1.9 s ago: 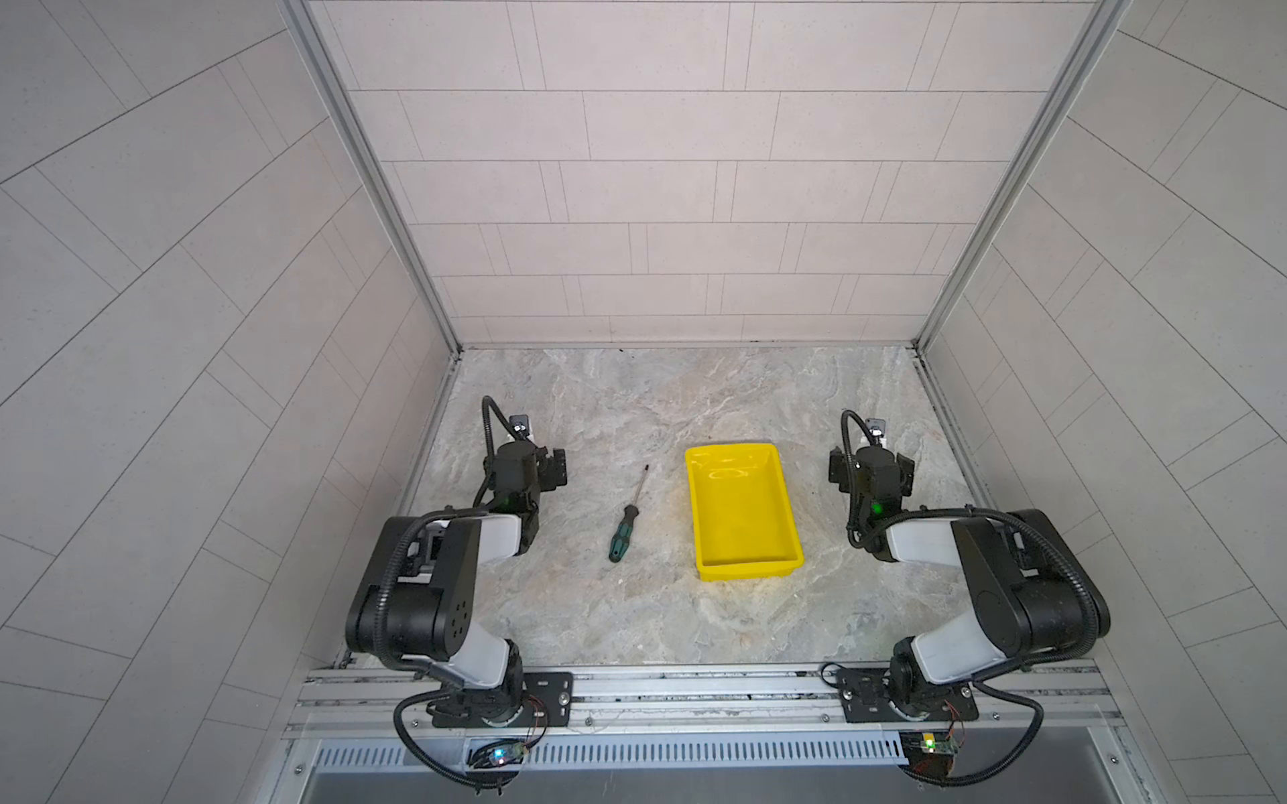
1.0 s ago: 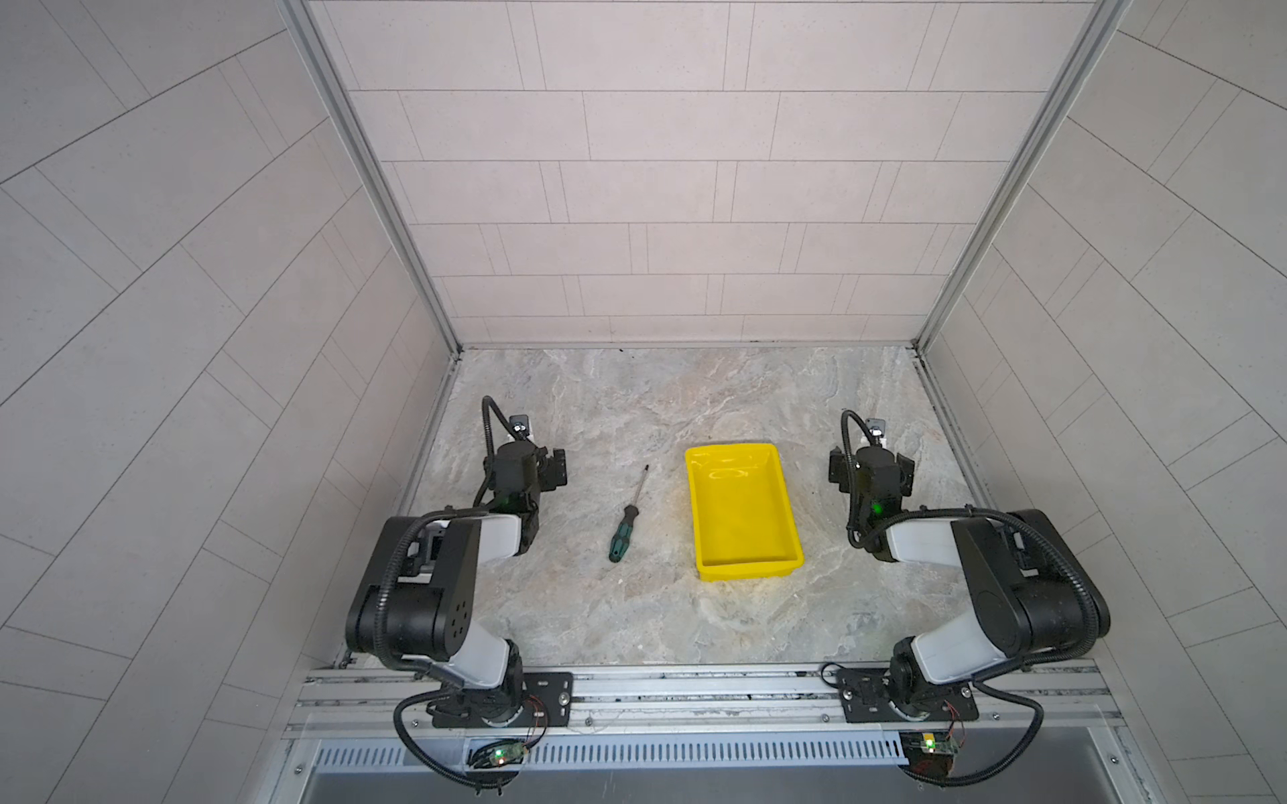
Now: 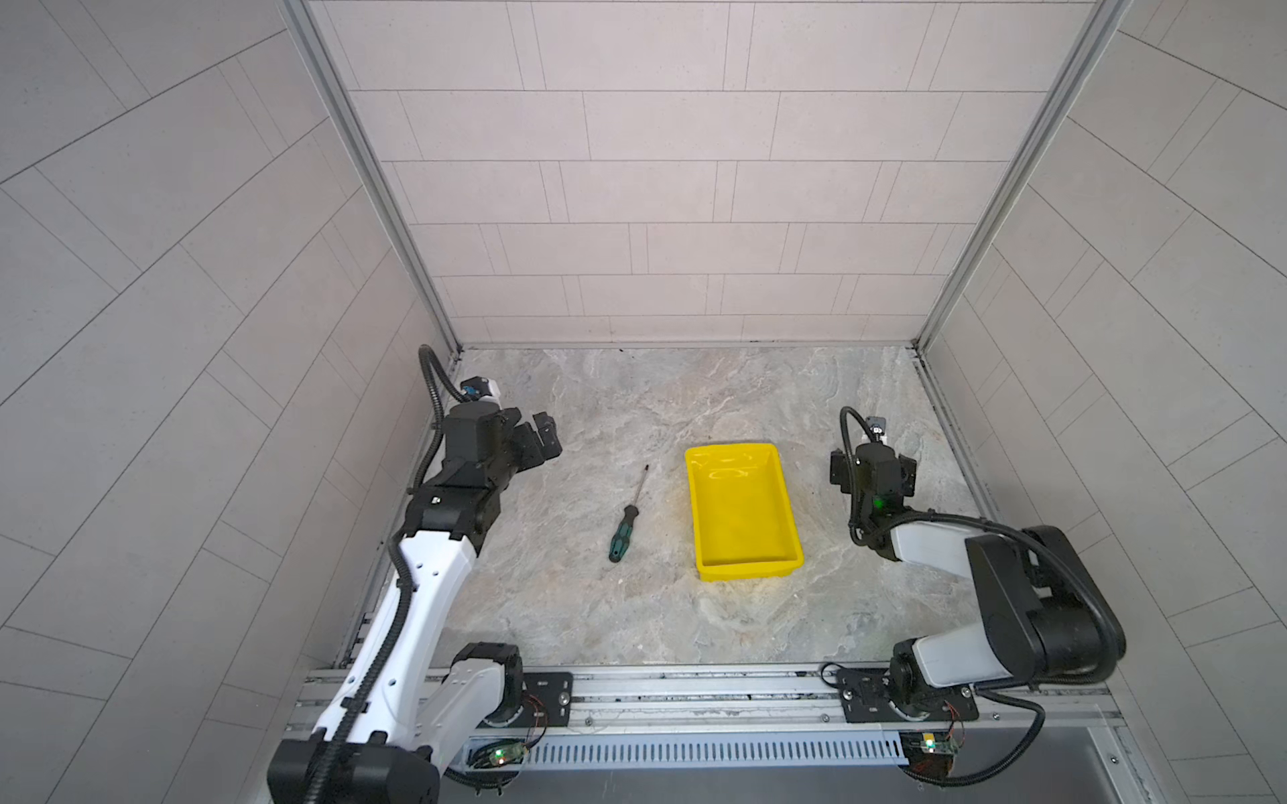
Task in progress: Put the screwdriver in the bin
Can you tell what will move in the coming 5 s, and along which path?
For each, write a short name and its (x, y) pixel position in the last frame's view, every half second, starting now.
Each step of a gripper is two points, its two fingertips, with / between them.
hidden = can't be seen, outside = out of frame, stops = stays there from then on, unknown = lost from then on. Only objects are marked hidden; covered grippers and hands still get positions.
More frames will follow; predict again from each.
green-handled screwdriver: (627, 517) (627, 517) (627, 517) (627, 517) (627, 517) (627, 517) (639, 512) (649, 496) (679, 488) (726, 506) (735, 514)
left gripper: (511, 446)/(553, 440) (557, 478)/(589, 480) (609, 506)/(639, 510) (607, 521)/(641, 525) (609, 527)/(640, 531) (618, 528)/(641, 532) (631, 524)/(645, 527) (639, 508)/(653, 512) (667, 499)/(681, 504) (714, 516)/(728, 522) (722, 524)/(737, 530)
right gripper: (839, 476)/(889, 482) (847, 460)/(875, 468) (835, 494)/(853, 506) (833, 511)/(851, 523) stops

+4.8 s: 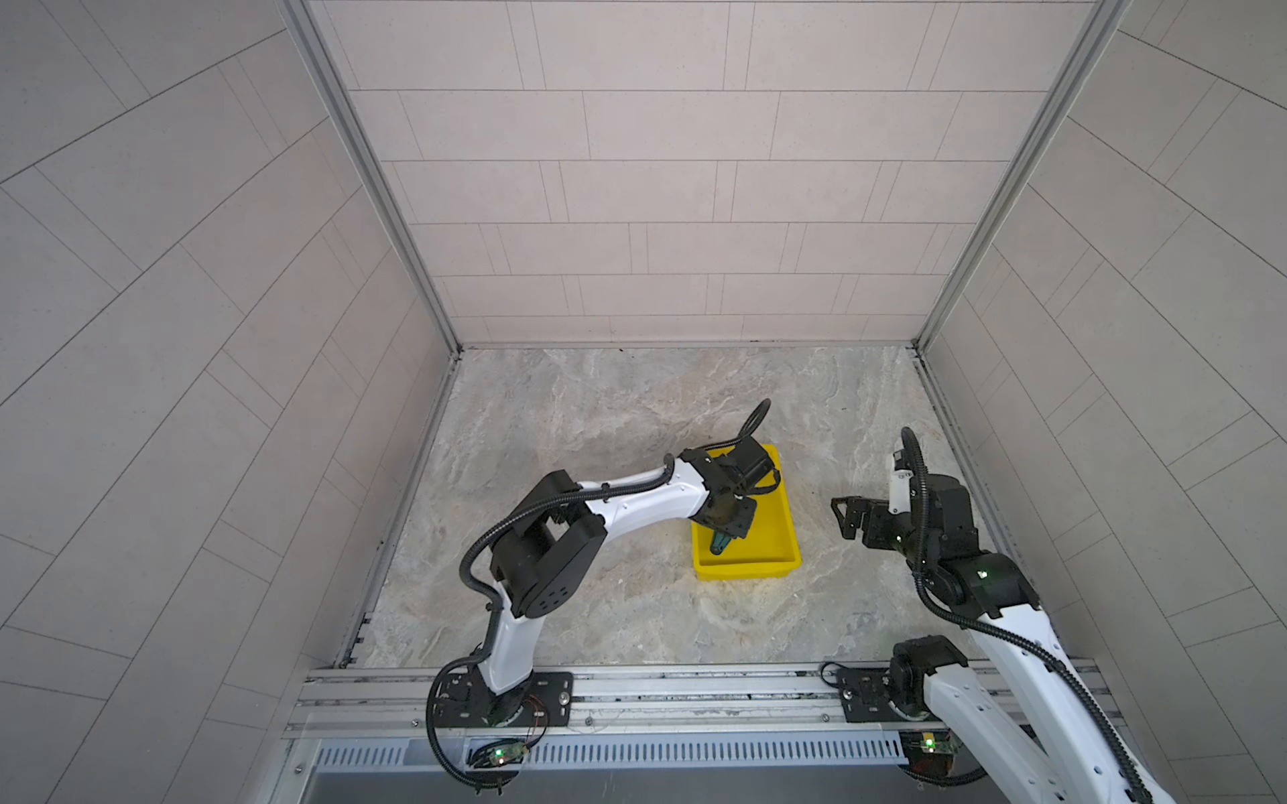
left gripper: (722, 523)/(736, 529) (722, 526)/(741, 532) (721, 513)/(751, 523) (708, 488)/(739, 497) (674, 470)/(707, 478) (521, 491)/(577, 493) (494, 496)/(548, 497) (499, 483)/(551, 483) stops
right gripper: (833, 509)/(851, 521) (833, 509)/(851, 521) (833, 509)/(851, 521) (833, 509)/(851, 521) (830, 504)/(848, 516) (823, 473)/(856, 481) (831, 457)/(878, 463) (831, 444)/(884, 449) (834, 449)/(886, 453) (836, 452)/(888, 456) (840, 475)/(891, 480)

